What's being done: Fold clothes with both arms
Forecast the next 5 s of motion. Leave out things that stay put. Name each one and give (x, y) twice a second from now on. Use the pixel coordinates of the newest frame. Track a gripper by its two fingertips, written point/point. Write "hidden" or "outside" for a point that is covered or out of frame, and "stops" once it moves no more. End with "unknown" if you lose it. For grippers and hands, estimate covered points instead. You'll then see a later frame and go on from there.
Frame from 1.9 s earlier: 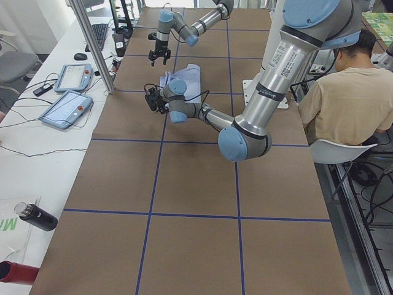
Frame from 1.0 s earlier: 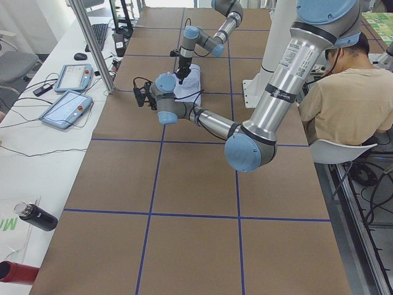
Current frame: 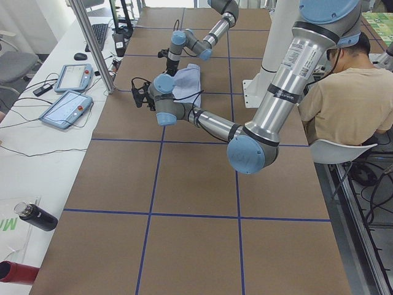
robot's left gripper: (149, 107)/(146, 96) (150, 109)/(147, 98) (154, 116)/(152, 105) (155, 116)/(153, 105) (155, 116)/(153, 105) (156, 117)/(154, 106) (156, 118)/(154, 107) (156, 118)/(154, 107) (156, 118)/(154, 106) (155, 122)/(154, 111) (155, 140)/(158, 128)
robot's right gripper: (166, 82)/(166, 82) (158, 81)/(158, 81) (168, 92)/(168, 92) (168, 95)/(168, 95) (161, 96)/(161, 96) (152, 92)/(152, 92) (155, 96)/(155, 96) (155, 98)/(155, 98) (151, 96)/(151, 96) (146, 83)/(146, 83) (155, 57)/(155, 57)

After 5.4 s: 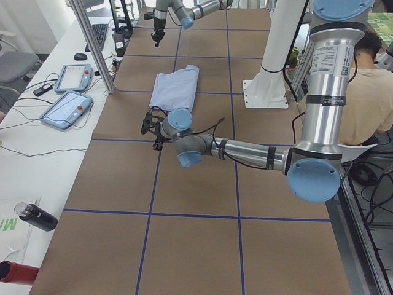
robot's left gripper: (155, 157)/(160, 145) (152, 181)/(161, 167) (151, 193)/(163, 176) (161, 193)/(173, 175) (168, 192)/(180, 174) (171, 193)/(183, 175) (171, 193)/(183, 174) (174, 191)/(185, 173) (178, 188)/(189, 170) (175, 186)/(187, 168) (172, 184)/(185, 166)
robot's right gripper: (162, 35)/(162, 35) (181, 20)/(181, 20) (194, 17)/(194, 15) (198, 12)/(197, 8) (197, 9)/(196, 4) stops

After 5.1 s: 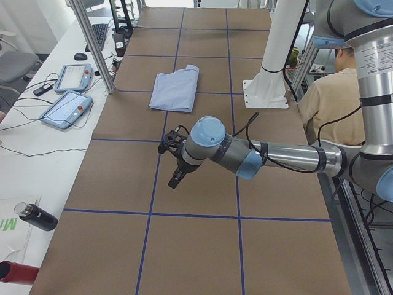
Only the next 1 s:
robot's left gripper: (172, 184)/(185, 166) (168, 186)/(181, 168) (163, 184)/(176, 167)

